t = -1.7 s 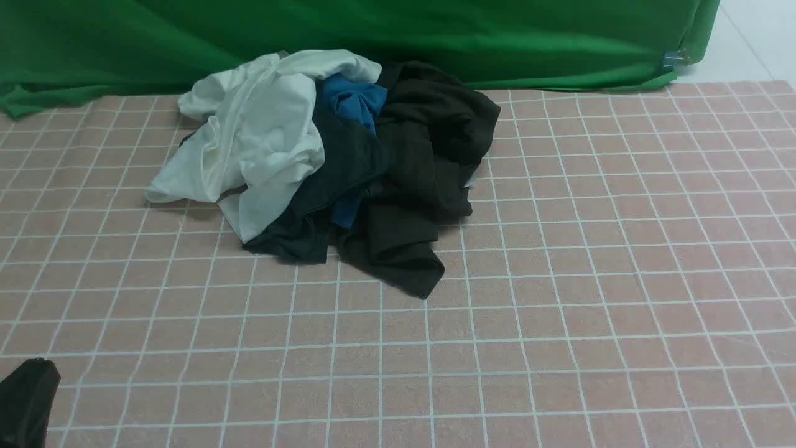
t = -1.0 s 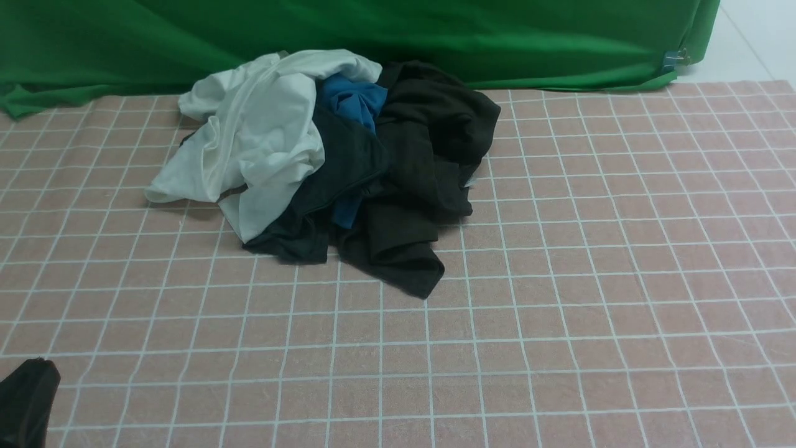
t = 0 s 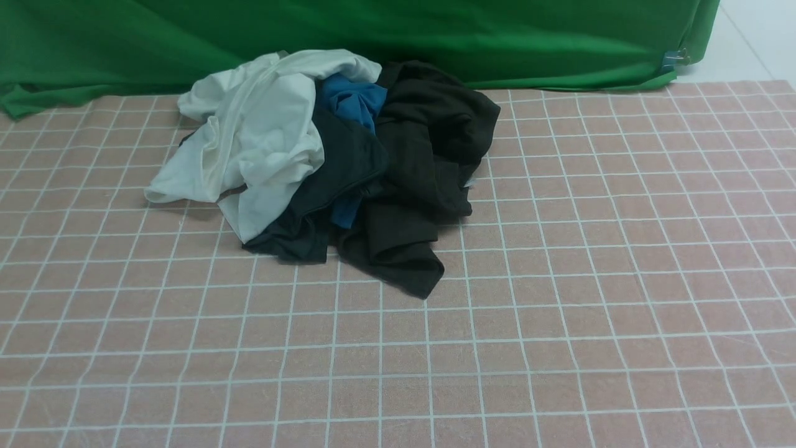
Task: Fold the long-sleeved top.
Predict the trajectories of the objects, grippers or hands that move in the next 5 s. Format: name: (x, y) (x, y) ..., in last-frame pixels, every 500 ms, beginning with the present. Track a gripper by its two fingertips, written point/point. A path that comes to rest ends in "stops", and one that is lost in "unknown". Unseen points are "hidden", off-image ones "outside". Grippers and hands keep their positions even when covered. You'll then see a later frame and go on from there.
white garment: (255, 134) (255, 134) (255, 134) (255, 134) (255, 135) (255, 136) (254, 131) (250, 100) hidden (124, 6) (59, 109)
blue garment: (348, 139) (348, 139) (348, 139) (348, 139) (349, 141) (350, 142) (350, 140) (344, 127) (234, 101) (111, 121) (122, 152)
dark teal garment: (313, 187) (313, 187) (313, 187) (313, 187) (314, 188) (315, 188) (313, 180) (295, 136) (179, 85) (83, 92) (92, 147)
robot's left gripper: outside outside (178, 271)/(181, 272) (234, 245)/(236, 246) (341, 167)/(343, 169) (287, 131)/(325, 156) (307, 144)/(342, 168) (302, 96)/(312, 104) outside outside (17, 69)/(42, 77)
robot's right gripper: outside outside outside outside (690, 331)/(700, 309) (690, 342)/(701, 317) (690, 335)/(701, 311) (690, 335)/(701, 311) (689, 327)/(700, 303) (690, 311)/(702, 287) (690, 310)/(703, 284)

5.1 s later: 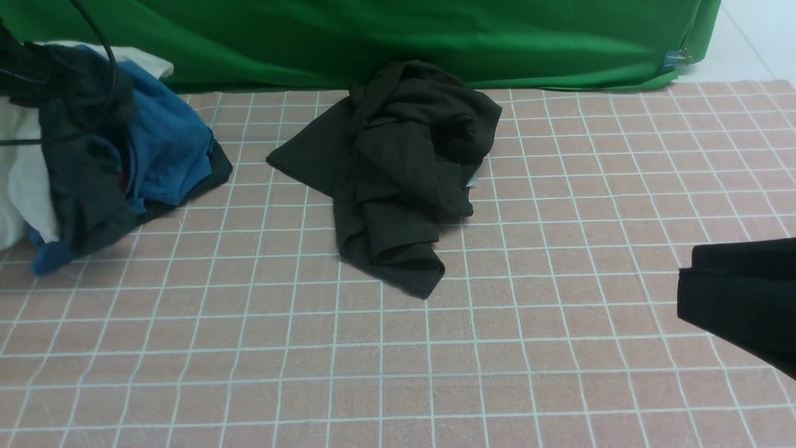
black long-sleeved top: (404, 168) (404, 168) (404, 168) (405, 165) (405, 161) (405, 156) (390, 186) (370, 224) (355, 255) (357, 255) (397, 234)
white garment: (37, 143) (99, 169) stops
blue garment: (137, 156) (162, 187) stops
dark teal garment: (99, 159) (177, 209) (180, 217) stops
robot's left gripper: (8, 69)/(48, 81) outside/(93, 1) (410, 233)/(420, 243) (406, 214)/(446, 244) (399, 246)/(417, 261) (389, 225)/(391, 228) (307, 199)/(309, 202) (222, 280)/(224, 283) (212, 323)/(214, 325) (225, 308)/(227, 310) (226, 305)/(228, 308)
robot's right gripper: (691, 307)/(703, 281) (710, 313)/(730, 282) (790, 306)/outside (792, 307)/outside (793, 307)/outside (792, 307)/outside (773, 288)/outside (535, 322)/(567, 289) (385, 352)/(429, 300) (368, 375)/(402, 324) (427, 312)/(431, 304)

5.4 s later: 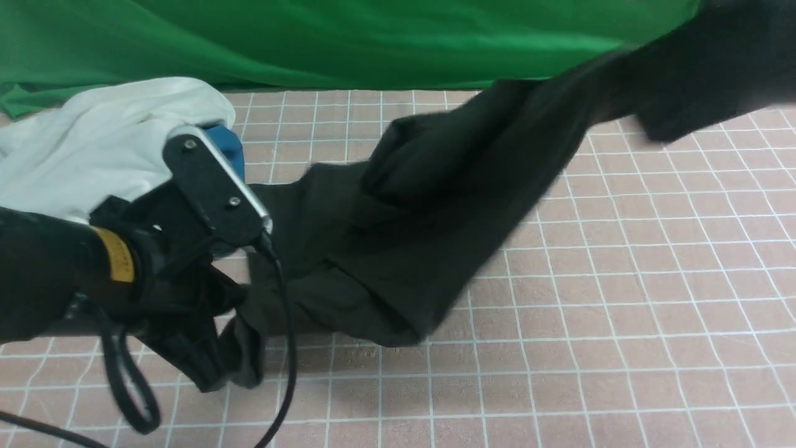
black long-sleeved top: (448, 205) (510, 255) (466, 332) (466, 355) (467, 355) (469, 355) (479, 352) (502, 346) (524, 340) stops
robot's left gripper: (222, 294)/(224, 297) (151, 222)/(153, 225) (158, 418)/(161, 425) (158, 403)/outside (270, 417)/(273, 430) (333, 405)/outside (332, 391)/(328, 421) (333, 278)/(333, 282) (436, 295)/(437, 299) outside outside
robot's right gripper: (651, 75)/(660, 68) outside outside outside outside outside outside outside outside outside outside

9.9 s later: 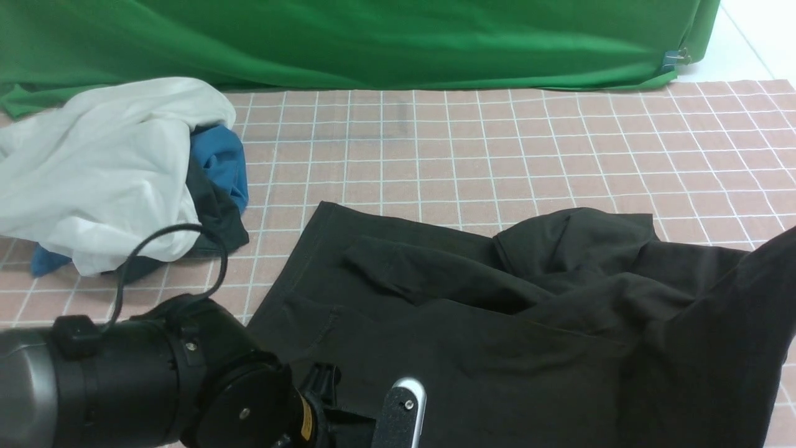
black long-sleeved top: (522, 342) (503, 324) (455, 279) (423, 229) (444, 200) (442, 260) (494, 97) (522, 56) (482, 185) (442, 314) (442, 317)
robot's left gripper: outside outside (311, 408)/(311, 412) outside outside (148, 52)/(151, 55) outside outside (75, 374)/(77, 378) outside outside

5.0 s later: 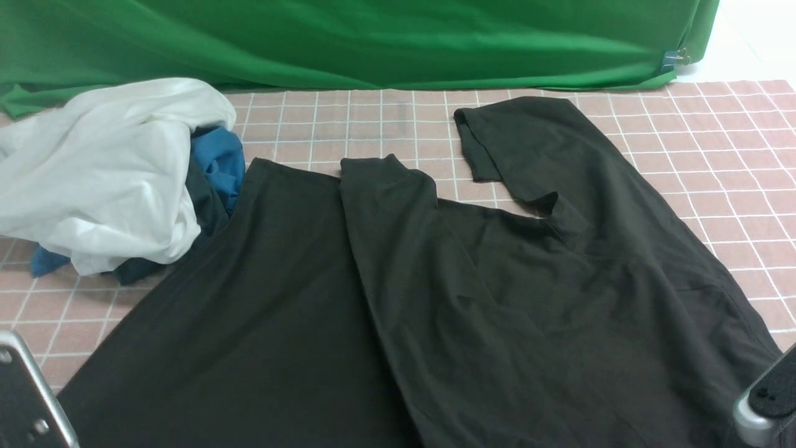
robot's left gripper: outside outside outside outside (34, 399)/(46, 407) (70, 382)/(78, 387) (73, 374)/(81, 378) stops
robot's right gripper: outside outside (753, 409)/(763, 402) outside (563, 301)/(571, 295) (337, 223)/(369, 202) (350, 263)/(380, 245) (354, 248)/(370, 238) (354, 253)/(365, 245) (361, 230)/(364, 228) (297, 271)/(299, 268)

